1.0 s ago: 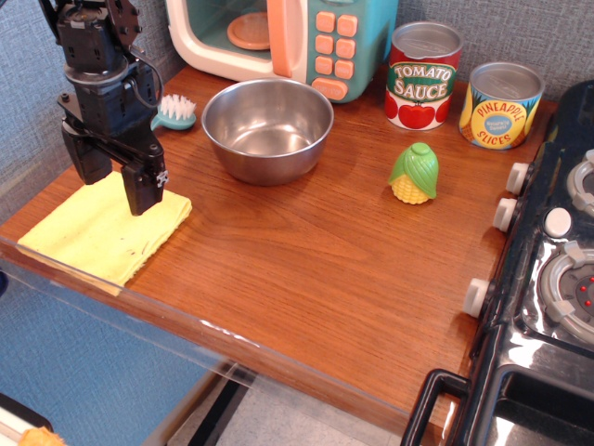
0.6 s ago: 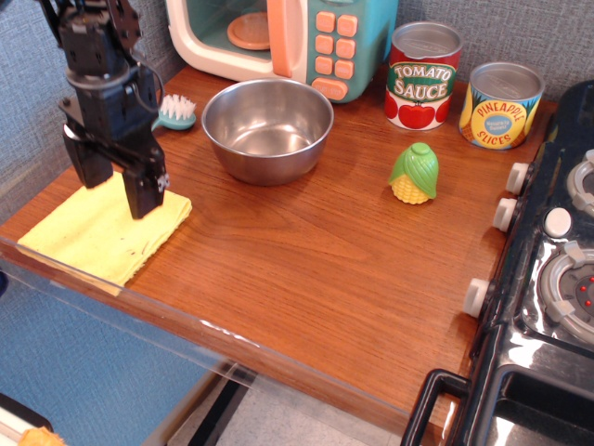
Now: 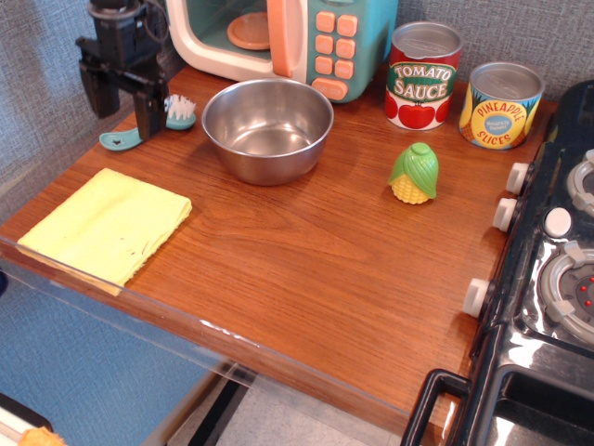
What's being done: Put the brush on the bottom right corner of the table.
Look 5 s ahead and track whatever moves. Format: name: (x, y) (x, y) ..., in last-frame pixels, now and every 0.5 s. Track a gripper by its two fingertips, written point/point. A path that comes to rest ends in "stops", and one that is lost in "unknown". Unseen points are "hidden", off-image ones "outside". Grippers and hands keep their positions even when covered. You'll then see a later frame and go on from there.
teal brush with white bristles: (151, 125) (151, 125) (151, 124) (158, 123) (164, 123) (149, 116) (153, 100) (275, 190) (348, 266) (354, 291) (355, 295)
black robot gripper: (107, 114)/(149, 138) (121, 113)/(162, 134) (132, 131)/(170, 152) (142, 129)/(170, 145) (151, 127)/(171, 138) (133, 124)/(156, 136) (137, 105)/(165, 119) (260, 196)/(288, 210) (331, 271)/(360, 287) (328, 292)/(364, 314) (301, 247)/(367, 290)

